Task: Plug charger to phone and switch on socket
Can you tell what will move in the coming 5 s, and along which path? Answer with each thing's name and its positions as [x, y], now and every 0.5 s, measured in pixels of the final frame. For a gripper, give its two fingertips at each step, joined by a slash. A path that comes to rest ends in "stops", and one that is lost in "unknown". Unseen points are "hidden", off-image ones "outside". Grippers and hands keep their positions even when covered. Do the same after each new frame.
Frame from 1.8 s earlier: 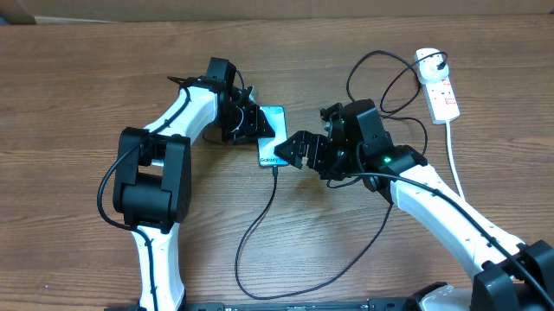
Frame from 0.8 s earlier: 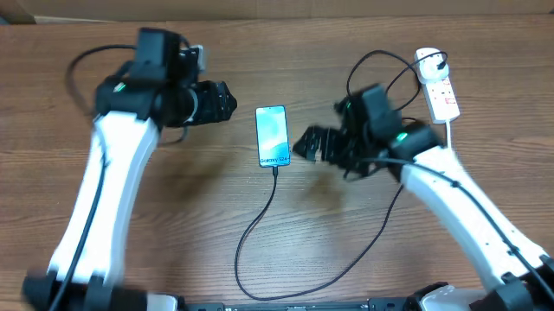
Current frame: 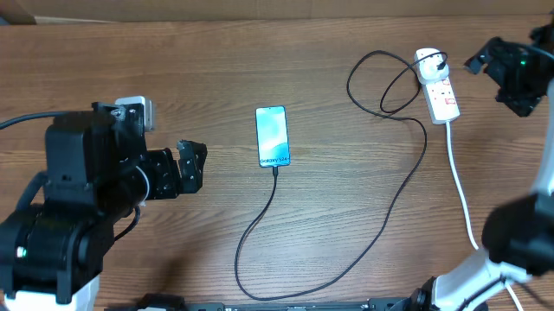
robot's left gripper: [148, 157]/[202, 151] [158, 161]/[209, 153] [168, 154]/[217, 147] stops
robot's right gripper: [465, 67]/[499, 96] [473, 60]/[510, 82] [456, 83]/[492, 101] [456, 80]/[490, 99] [449, 81]/[483, 100] [449, 81]/[482, 100] [450, 79]/[483, 98] [449, 81]/[482, 100] [446, 84]/[480, 101] [447, 84]/[480, 103] [458, 79]/[487, 102]

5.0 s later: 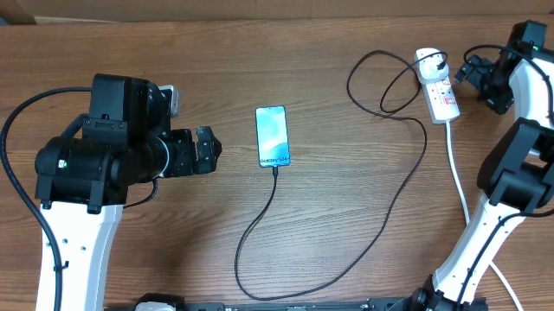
robot's right gripper: [458, 79]/[488, 102] [450, 80]/[479, 103] [449, 81]/[478, 104] [449, 81]/[478, 104] [448, 82]/[478, 104] [448, 82]/[478, 103] [446, 84]/[477, 105] [442, 87]/[473, 108] [484, 54]/[527, 86] [432, 93]/[487, 112] [456, 165]/[516, 180]

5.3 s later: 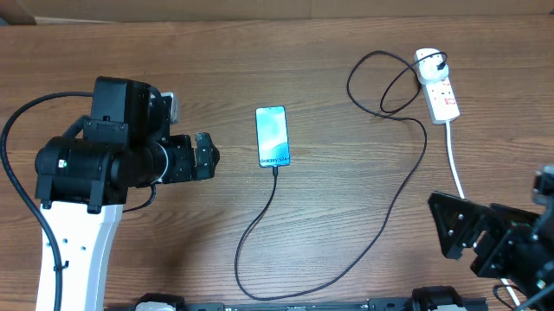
robot's right gripper: [434, 200]/[488, 208] [423, 202]/[473, 207] [430, 186]/[483, 196] [413, 201]/[462, 208] [401, 170]/[445, 172] [384, 176]/[429, 167] [383, 177]/[427, 168] stops

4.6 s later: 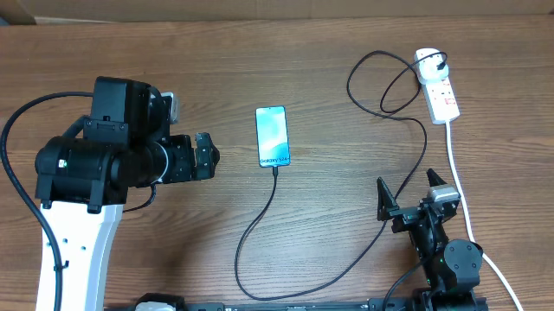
robot's left gripper: [166, 165]/[215, 158] [164, 165]/[214, 158] [159, 170]/[209, 164] [157, 196]/[204, 192] [166, 201]/[211, 206] [173, 195]/[215, 204] [173, 186]/[216, 197] [164, 176]/[209, 186] [135, 187]/[179, 179] [126, 188]/[174, 180] [128, 187]/[176, 181]

